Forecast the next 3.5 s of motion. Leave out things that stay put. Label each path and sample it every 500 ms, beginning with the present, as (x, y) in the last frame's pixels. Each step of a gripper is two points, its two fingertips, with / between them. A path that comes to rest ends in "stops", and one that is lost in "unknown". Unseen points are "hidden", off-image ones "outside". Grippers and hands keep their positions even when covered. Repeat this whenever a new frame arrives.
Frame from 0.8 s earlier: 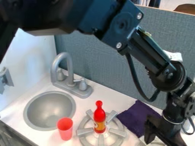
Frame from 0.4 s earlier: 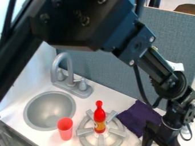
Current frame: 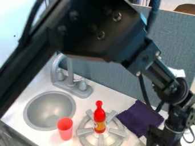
black robot gripper: outside outside outside outside outside outside (79, 139)/(104, 141) (49, 121)/(71, 129)

